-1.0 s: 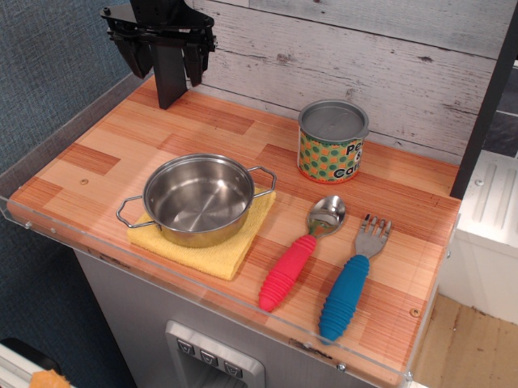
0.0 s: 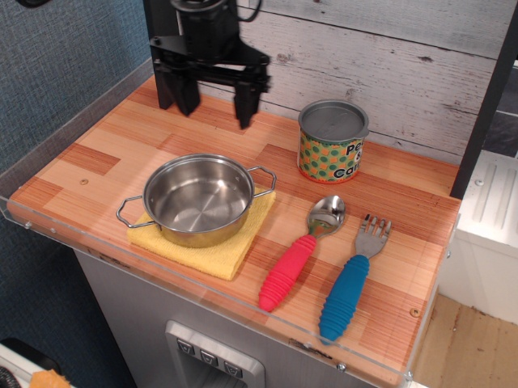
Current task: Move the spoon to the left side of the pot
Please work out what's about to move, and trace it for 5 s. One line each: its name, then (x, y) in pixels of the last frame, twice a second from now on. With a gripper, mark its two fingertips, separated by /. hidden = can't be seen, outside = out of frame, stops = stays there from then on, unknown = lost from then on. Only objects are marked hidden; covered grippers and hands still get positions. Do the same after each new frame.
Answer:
spoon with red handle: (301, 251) (301, 251) (301, 251) (301, 251) (301, 251) (302, 252) (304, 252) (295, 243) (291, 215) (226, 183) (153, 150)
black robot gripper: (187, 115)/(244, 129) (223, 157)/(284, 177) (255, 199)/(316, 225) (270, 225)/(327, 252) (272, 249)/(328, 276) (272, 257)/(320, 283) (282, 262)/(310, 276) (274, 254)/(302, 268) (270, 225)/(300, 239) (204, 193)/(235, 206) (132, 161)/(160, 172)

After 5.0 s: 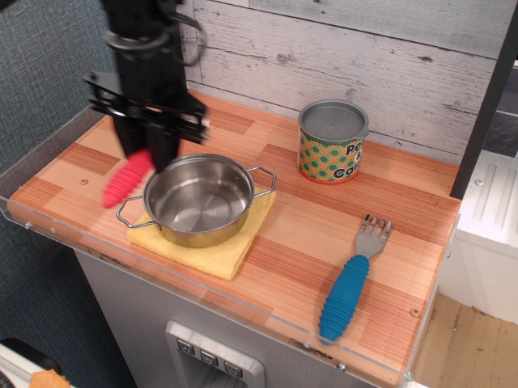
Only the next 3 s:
spoon with red handle: (153, 150) (122, 139) (121, 157) (120, 168) (119, 179) stops
black robot gripper: (132, 161)/(160, 172) (99, 153)/(126, 163) (99, 167)/(123, 176) (98, 176)/(124, 185) (97, 185)/(125, 194) (79, 165)/(125, 180) (66, 141)/(118, 156)

